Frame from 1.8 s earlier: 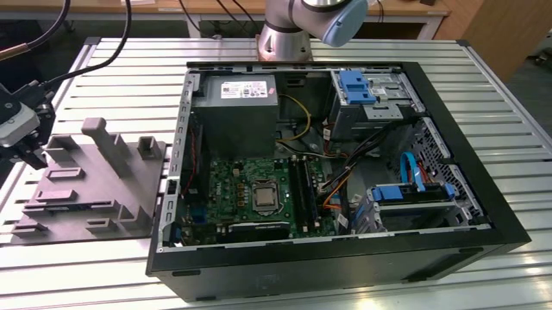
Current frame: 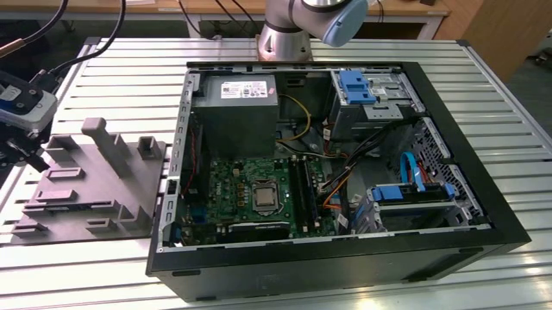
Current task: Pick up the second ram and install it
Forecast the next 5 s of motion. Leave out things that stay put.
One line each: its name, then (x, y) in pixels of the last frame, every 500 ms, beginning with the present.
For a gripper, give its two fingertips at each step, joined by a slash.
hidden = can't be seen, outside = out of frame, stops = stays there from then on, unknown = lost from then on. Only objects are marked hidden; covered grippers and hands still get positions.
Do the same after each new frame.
gripper: (43, 178)/(43, 178) (43, 179)/(43, 179) (43, 180)/(43, 180) (43, 181)/(43, 181) (43, 182)/(43, 182) (43, 183)/(43, 183) (43, 184)/(43, 184) (44, 185)/(44, 185) (44, 187)/(44, 187) (45, 190)/(45, 190) (47, 192)/(47, 192)

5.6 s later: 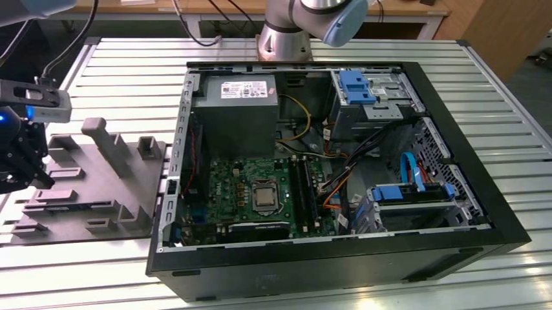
gripper: (47, 198)/(46, 198) (46, 201)/(46, 201) (47, 202)/(47, 202) (48, 204)/(48, 205) (51, 206)/(51, 206) (53, 208)/(53, 208) (55, 209)/(55, 209) (56, 211)/(56, 211) stops

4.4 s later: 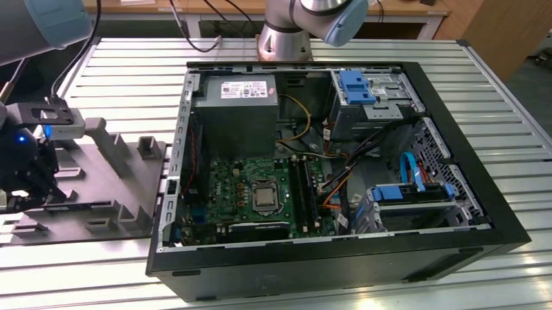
gripper: (59, 213)/(58, 213) (57, 214)/(57, 214) (57, 214)/(57, 214) (57, 214)/(57, 215) (59, 210)/(55, 219) (61, 208)/(55, 222) (63, 210)/(58, 225) (66, 212)/(60, 227) (66, 213)/(61, 228) (64, 219)/(63, 221) (64, 219)/(63, 221)

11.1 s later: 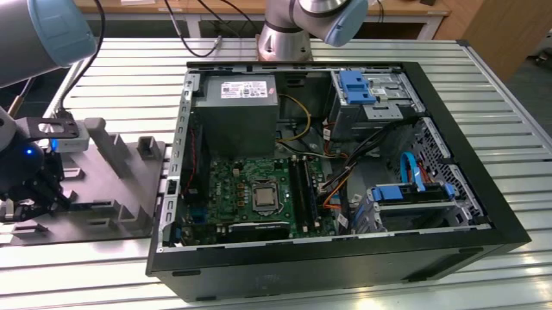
RAM stick: (68, 208) (67, 206) (65, 205) (64, 203) (63, 202) (61, 201) (58, 198) (55, 195) (51, 192) (47, 188) (43, 184)
gripper: (64, 219)/(63, 221) (63, 218)/(62, 220) (62, 217)/(61, 219) (59, 215)/(58, 217) (57, 213)/(56, 215) (55, 211)/(54, 213) (53, 209)/(52, 211) (49, 206)/(48, 208) (45, 203)/(44, 205) (41, 199)/(40, 201) (36, 195)/(35, 197)

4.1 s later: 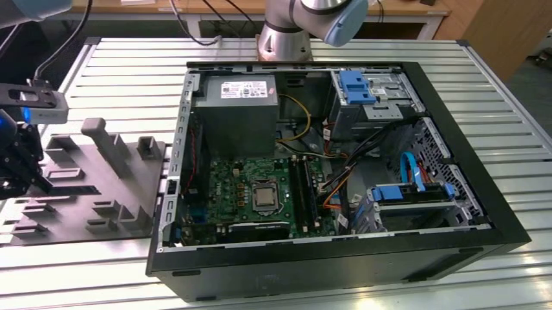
RAM stick: (50, 191) (46, 187) (42, 183) (39, 180) (35, 177) (31, 172) (26, 166) (19, 159) (11, 151) (6, 146) (3, 137)
gripper: (44, 202)/(43, 204) (40, 198)/(39, 200) (35, 194)/(34, 196) (30, 190)/(29, 192) (24, 185)/(23, 187) (19, 180)/(18, 183) (12, 174)/(11, 177) (4, 167)/(2, 170) outside outside outside

